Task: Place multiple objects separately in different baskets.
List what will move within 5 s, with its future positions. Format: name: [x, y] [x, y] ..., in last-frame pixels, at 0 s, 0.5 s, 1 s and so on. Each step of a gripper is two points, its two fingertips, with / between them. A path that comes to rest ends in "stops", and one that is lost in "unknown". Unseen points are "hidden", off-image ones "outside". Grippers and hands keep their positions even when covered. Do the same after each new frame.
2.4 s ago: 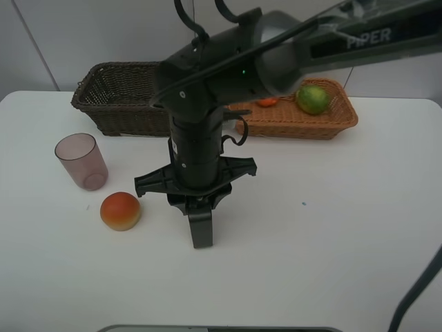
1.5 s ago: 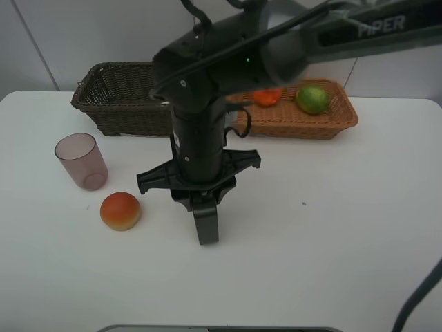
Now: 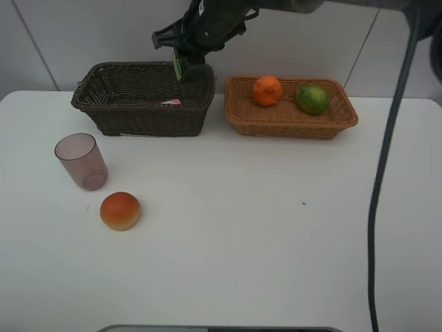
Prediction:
dark green bottle: [190, 66] [191, 81] [193, 90] stops
right gripper: [178, 63]/[204, 60] [178, 77]/[204, 74] [174, 80]/[207, 76] [174, 66]/[218, 59] [186, 55]/[231, 46] [294, 93]/[346, 88] [389, 108]/[421, 104] outside outside outside outside

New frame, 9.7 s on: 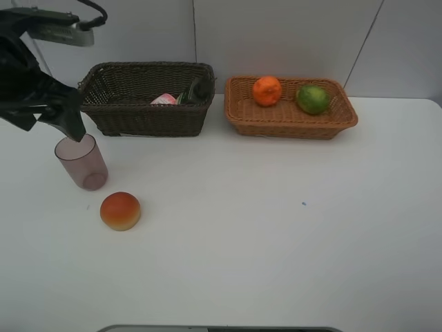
translucent pink cup: [82, 161] [82, 161] [82, 161] [82, 161] [82, 161] [83, 162] [86, 163] [89, 116] [91, 70] [97, 41] [111, 71]
left gripper: [28, 130]/[79, 141] [66, 139]/[111, 152] [70, 142]/[115, 156] [78, 152]/[120, 164] [85, 160]/[122, 172] [92, 166]/[117, 174] [99, 169]/[108, 172] [103, 121]/[112, 125] [107, 74]/[116, 77] [112, 44]/[120, 46] [120, 73]/[129, 75]

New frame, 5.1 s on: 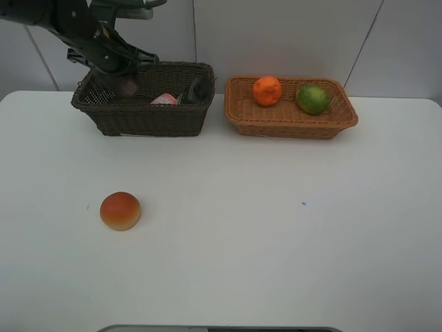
translucent pink cup: [113, 75] [119, 84] stops
left gripper: [122, 77]/[130, 80] [127, 85]/[136, 87] [119, 86]/[144, 88] [105, 79]/[145, 81] [85, 75]/[131, 77] [72, 115]/[120, 123] [74, 190]/[117, 203] [83, 203]/[122, 217] [91, 205]/[129, 219] [99, 206]/[137, 221] [101, 210]/[138, 226]

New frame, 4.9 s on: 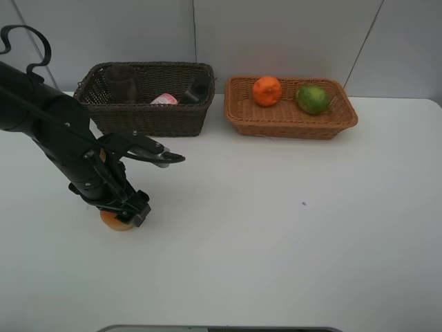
red-yellow peach: [120, 211] [120, 211] [122, 212] [122, 212] [120, 211] [134, 158] [205, 107] [247, 83] [254, 92] [261, 102] [265, 108]
left gripper: [101, 210]/[138, 225] [102, 212]/[139, 228] [106, 213]/[135, 225] [106, 213]/[135, 225] [104, 210]/[134, 224] [119, 155]/[151, 171] [190, 100]/[222, 117] [232, 76]/[262, 90] [240, 87]/[267, 98] [248, 98]/[273, 105] [249, 102]/[277, 109]

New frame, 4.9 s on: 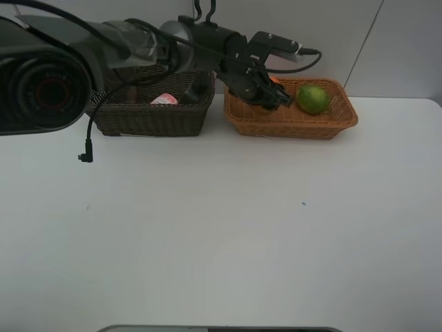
left gripper: [249, 103]/[278, 109] [245, 97]/[276, 105] [189, 73]/[227, 81] [119, 44]/[166, 52] outside outside outside outside outside outside outside

